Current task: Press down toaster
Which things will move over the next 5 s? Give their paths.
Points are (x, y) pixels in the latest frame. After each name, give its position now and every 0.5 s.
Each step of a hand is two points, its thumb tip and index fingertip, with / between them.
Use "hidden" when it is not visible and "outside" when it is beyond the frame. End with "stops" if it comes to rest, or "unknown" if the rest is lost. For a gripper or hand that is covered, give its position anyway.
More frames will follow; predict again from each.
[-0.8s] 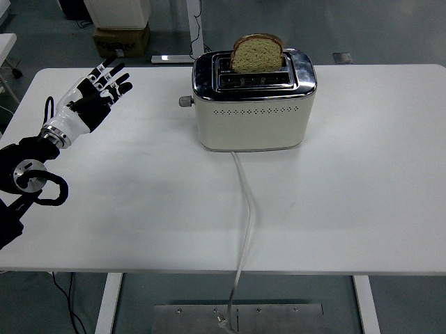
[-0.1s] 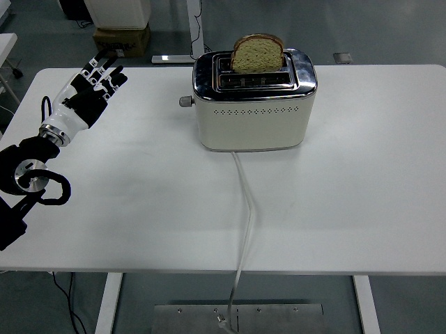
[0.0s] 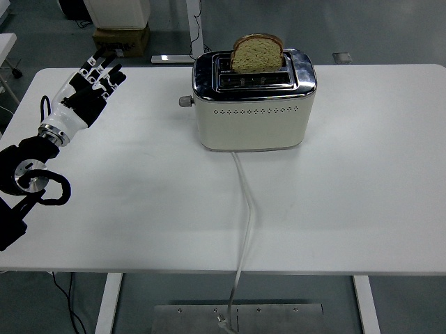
slice of bread: (257, 58) (257, 58) (257, 58) (257, 58) (257, 58) (257, 58) (257, 59) (257, 63) (258, 68) (258, 73) (259, 63)
gray toaster lever: (185, 102) (185, 102) (185, 102) (185, 102) (185, 102) (185, 102) (186, 103) (187, 106) (187, 110) (188, 114) (186, 106)
black and white robot hand: (125, 76)/(105, 48) (129, 78)/(111, 49) (120, 77)/(110, 41) (118, 122)/(126, 71) (133, 143)/(153, 89) (151, 143)/(173, 90) (163, 145)/(186, 94) (168, 149)/(191, 98) (168, 157)/(190, 107) (166, 163)/(186, 113) (164, 171)/(182, 123)

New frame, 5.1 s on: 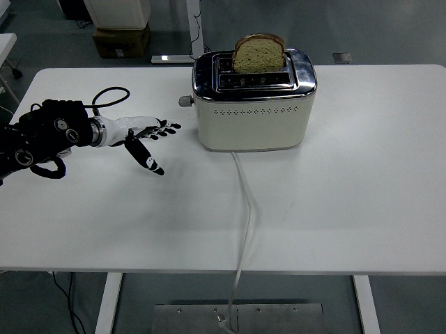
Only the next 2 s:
black and white robot hand: (164, 174)/(181, 126) (132, 128)/(141, 79) (124, 62)/(119, 9) (99, 12)/(83, 0) (63, 7)/(33, 0)

